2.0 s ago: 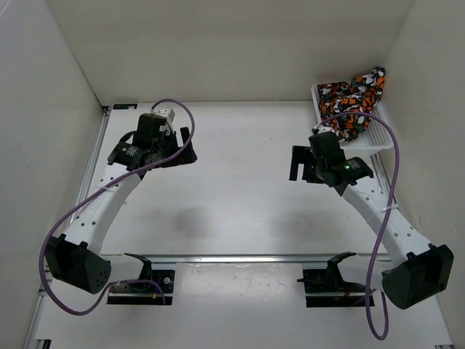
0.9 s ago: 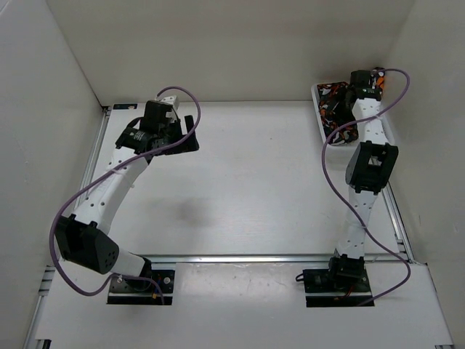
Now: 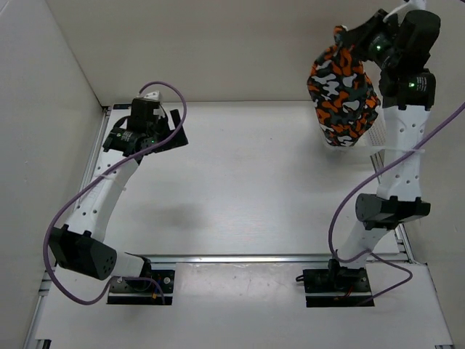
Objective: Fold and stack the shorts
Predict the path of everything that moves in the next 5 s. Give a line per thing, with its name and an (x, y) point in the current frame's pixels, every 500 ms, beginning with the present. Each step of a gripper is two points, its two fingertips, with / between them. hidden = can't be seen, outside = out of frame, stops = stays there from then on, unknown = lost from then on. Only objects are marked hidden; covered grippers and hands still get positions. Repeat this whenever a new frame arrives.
orange camouflage shorts: (342, 93) (265, 135) (232, 200) (241, 204) (241, 203) (242, 203) (242, 166) (247, 131) (248, 160) (249, 160) (250, 156)
robot's left gripper: (162, 146)/(186, 139) (144, 128)/(168, 119) (156, 176)/(177, 165) (187, 230)/(209, 219) (200, 252)/(223, 244) (221, 251)/(221, 251) (180, 94)/(180, 94) (170, 167)/(187, 160) (170, 199)/(183, 192) (171, 216)/(188, 204) (183, 194)/(183, 194)
robot's right gripper: (340, 34)/(340, 34) (277, 39)/(277, 39) (293, 185)/(310, 188) (292, 187)/(313, 193) (285, 188)/(291, 189) (287, 184)/(287, 184) (286, 87)/(286, 87) (290, 161)/(299, 164) (300, 204)/(313, 212) (297, 199)/(308, 209) (297, 189)/(297, 189)

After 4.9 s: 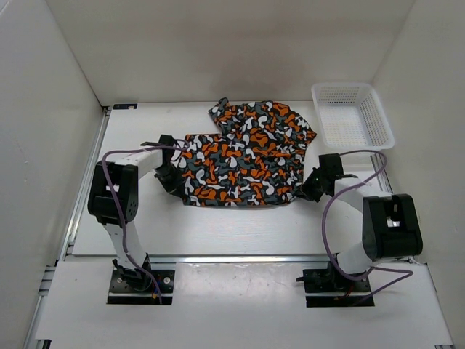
orange camouflage shorts: (250, 156) (250, 154) (249, 169) (250, 169) (251, 167) (252, 166) stops
robot's left gripper: (183, 197)/(183, 197) (172, 150)/(172, 150) (178, 199)/(182, 198) (173, 217)/(178, 215) (180, 198)/(180, 198) (180, 192)/(180, 192) (164, 186)/(183, 177) (170, 225)/(182, 217) (181, 221)/(190, 216) (181, 215)/(194, 208) (187, 212)/(187, 212)
robot's right gripper: (296, 193)/(297, 194) (304, 155)/(304, 155) (307, 203)/(307, 203) (309, 200)/(309, 200) (309, 200)/(309, 200) (310, 201)/(310, 201) (310, 191)/(310, 191) stops

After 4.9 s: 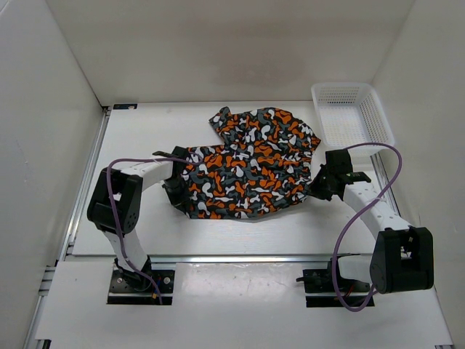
orange camouflage shorts: (253, 165) (257, 150) (256, 162) (254, 163) (242, 182) (236, 199) (235, 176) (234, 168) (222, 164) (216, 158) (231, 168)
robot's left gripper: (187, 212)/(187, 212) (183, 190)/(183, 190) (170, 188)/(170, 188) (152, 129)/(152, 129) (93, 153)/(93, 153) (98, 131)/(98, 131) (163, 99)/(163, 99) (160, 105)/(160, 105) (147, 97)/(147, 97) (138, 96)/(138, 96) (177, 137)/(177, 137)
robot's right gripper: (309, 192)/(309, 192) (312, 188)/(312, 188) (316, 190)/(316, 190) (340, 149)/(340, 149) (384, 156)/(384, 156) (362, 142)/(362, 142) (306, 127)/(306, 127) (287, 117)/(287, 117) (277, 115)/(277, 115) (268, 106)/(268, 106) (288, 116)/(288, 116)

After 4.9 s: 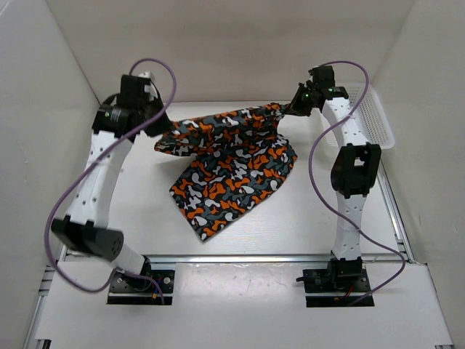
orange camouflage shorts: (230, 166) (247, 183) (249, 192) (250, 197) (250, 198) (250, 197) (247, 196) (243, 198) (242, 200) (239, 199) (234, 198)
robot's left gripper: (172, 128)/(172, 128) (199, 197)/(199, 197) (195, 210)/(195, 210) (181, 229)/(198, 222) (184, 241)/(197, 235) (190, 230)/(190, 230) (184, 205)/(184, 205) (172, 239)/(184, 233) (175, 206)/(192, 197) (174, 204)/(190, 196) (173, 200)/(189, 192)
robot's right gripper: (286, 112)/(286, 112) (314, 145)/(314, 145) (324, 182)/(324, 182) (312, 207)/(326, 220) (314, 209)/(322, 215) (321, 210)/(321, 210) (323, 192)/(323, 192) (309, 207)/(325, 217) (307, 196)/(324, 207) (304, 204)/(308, 206) (301, 199)/(301, 199)

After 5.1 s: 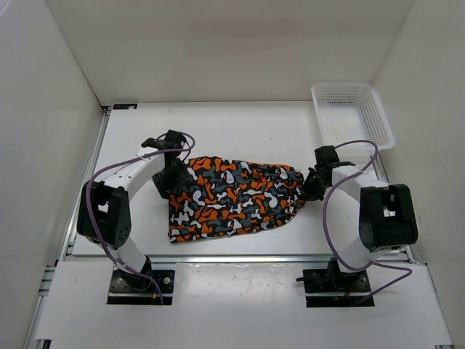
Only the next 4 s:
orange camouflage shorts: (233, 198) (245, 196) (241, 191) (222, 196) (216, 197) (214, 194) stops
robot's left gripper: (172, 199)/(187, 190) (183, 194)/(183, 194) (187, 197)/(187, 197) (187, 196)/(187, 196) (175, 192)/(182, 188) (155, 174)/(162, 169) (191, 176)/(193, 175) (198, 177)/(199, 177) (181, 137)/(191, 134)
robot's right gripper: (301, 199)/(301, 199) (316, 192)/(316, 192) (297, 167)/(297, 167) (218, 174)/(218, 174) (207, 176)/(207, 176) (186, 185)/(204, 177) (241, 186)/(241, 186) (242, 201)/(242, 201) (264, 159)/(291, 161)

